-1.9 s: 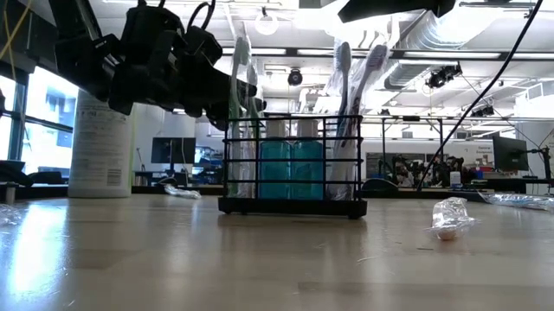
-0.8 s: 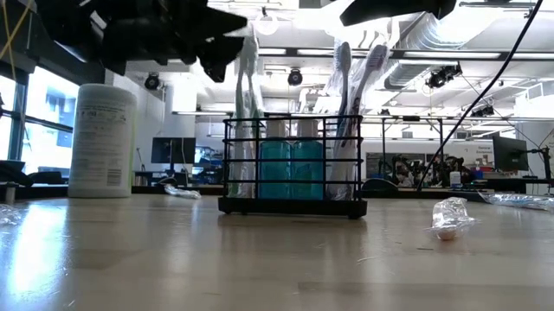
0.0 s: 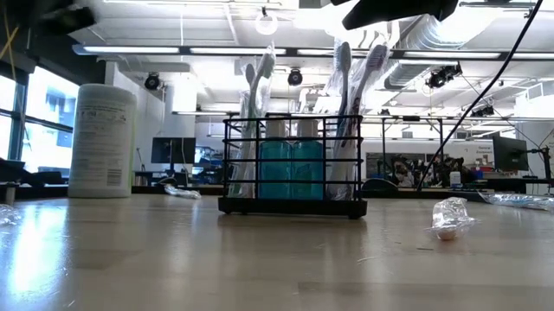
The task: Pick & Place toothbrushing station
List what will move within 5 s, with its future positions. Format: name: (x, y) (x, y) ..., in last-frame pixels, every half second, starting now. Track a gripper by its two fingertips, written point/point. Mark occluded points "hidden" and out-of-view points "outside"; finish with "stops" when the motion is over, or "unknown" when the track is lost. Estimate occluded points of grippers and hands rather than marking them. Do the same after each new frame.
wrapped pink toothbrush: (5, 215) (5, 215) (5, 215) (7, 214) (9, 213) (24, 139) (45, 29) hidden (210, 18) (231, 33) (234, 57)
robot's left gripper: (39, 29)/outside outside outside outside outside outside outside outside outside (226, 10)/(226, 10) (231, 34)/(231, 34)
robot's right gripper: (336, 3)/(347, 26) outside/(346, 24) outside/(347, 24) outside/(346, 23) outside/(344, 21) outside/(342, 19) outside/(338, 18) outside/(343, 14) outside/(342, 16) outside/(342, 25) outside/(351, 15)

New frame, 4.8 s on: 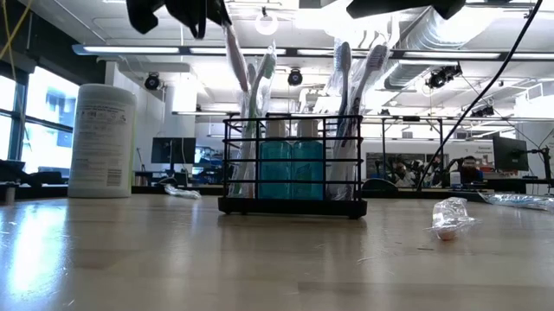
wrapped pink toothbrush: (232, 43) (236, 77) (239, 99) (240, 105) (242, 119) (243, 126) (243, 126) (245, 133) (243, 132) stops
robot's left gripper: (227, 21)/(227, 21) (235, 46)/(234, 46) (236, 60)/(235, 60) (239, 64)/(237, 65) (243, 79)/(241, 80) (245, 85)/(243, 86) (244, 81)/(244, 81) (245, 94)/(244, 95) (244, 96)/(243, 96) (244, 90)/(244, 90) (239, 86)/(239, 86)

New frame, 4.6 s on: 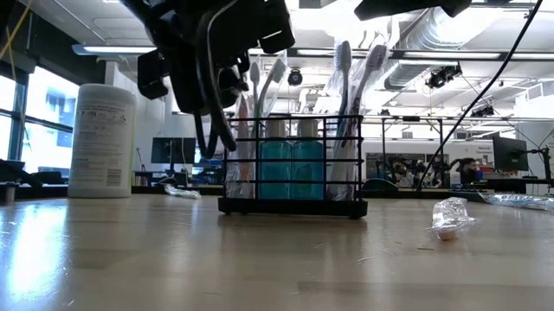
wrapped pink toothbrush: (242, 129) (241, 129) (243, 124) (247, 111) (244, 123) (243, 127) (245, 123) (244, 130) (242, 134) (241, 131) (241, 129)
robot's left gripper: (242, 90)/(242, 90) (240, 85)/(239, 85) (241, 76)/(241, 76) (247, 70)/(247, 70) (242, 82)/(242, 82) (236, 89)/(235, 89) (244, 79)/(243, 79) (242, 87)/(241, 87) (241, 93)/(240, 93) (242, 90)/(241, 90) (243, 85)/(243, 86)
robot's right gripper: outside/(361, 17) outside/(361, 17) outside/(361, 17) outside/(362, 17) outside/(366, 13) outside/(366, 23) outside/(366, 27) outside/(367, 25) stops

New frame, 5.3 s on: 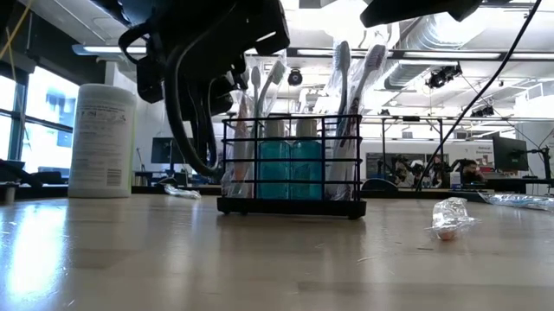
wrapped pink toothbrush: (241, 129) (242, 128) (243, 129) (245, 131) (244, 130) (243, 122) (243, 114) (244, 117) (245, 124) (246, 130) (246, 132)
robot's left gripper: (244, 84)/(244, 84) (243, 81)/(243, 81) (244, 83)/(244, 83) (245, 91)/(245, 91) (244, 83)/(244, 83) (244, 76)/(244, 76) (244, 67)/(244, 67) (242, 61)/(242, 61) (245, 70)/(245, 70) (246, 85)/(246, 85) (244, 84)/(244, 84)
robot's right gripper: outside/(367, 23) outside/(367, 23) outside/(369, 21) outside/(372, 19) outside/(374, 17) outside/(374, 15) outside/(374, 15) outside/(377, 14) stops

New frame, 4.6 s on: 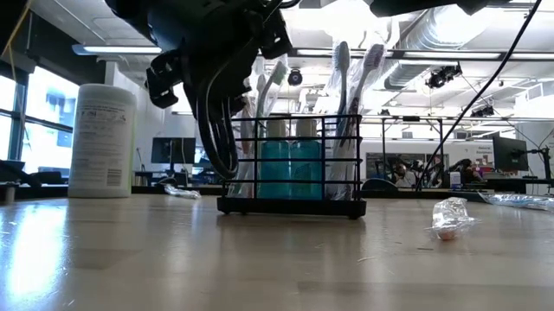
robot's left gripper: (245, 86)/(245, 86) (243, 84)/(243, 84) (244, 82)/(238, 84) (255, 66)/(238, 75) outside outside (202, 46)/(204, 36) (222, 66)/(224, 51) (226, 65)/(233, 54) (239, 79)/(247, 69) (243, 82)/(249, 73)
robot's right gripper: outside/(379, 13) outside/(378, 14) outside/(378, 13) outside/(378, 13) outside/(379, 13) outside/(380, 6) outside outside outside stops

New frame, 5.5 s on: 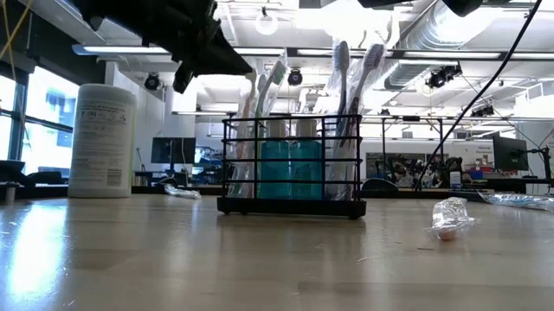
wrapped pink toothbrush: (244, 129) (242, 105) (241, 112) (244, 127) stops
robot's left gripper: (250, 71)/(250, 71) (256, 34)/(256, 33) (255, 41)/(255, 41) (259, 62)/(259, 62) (258, 64)/(259, 59) (245, 50)/(246, 32) (201, 57)/(209, 44) (196, 92)/(211, 87) (195, 151)/(216, 149) (183, 176)/(205, 176) (175, 191)/(198, 192)
robot's right gripper: outside/(366, 2) outside/(369, 7) outside/(369, 7) outside/(369, 7) outside/(369, 7) outside/(369, 7) outside/(365, 11) (347, 7)/(352, 41) (371, 67)/(372, 82) (401, 69)/(393, 83) (423, 84)/(409, 93)

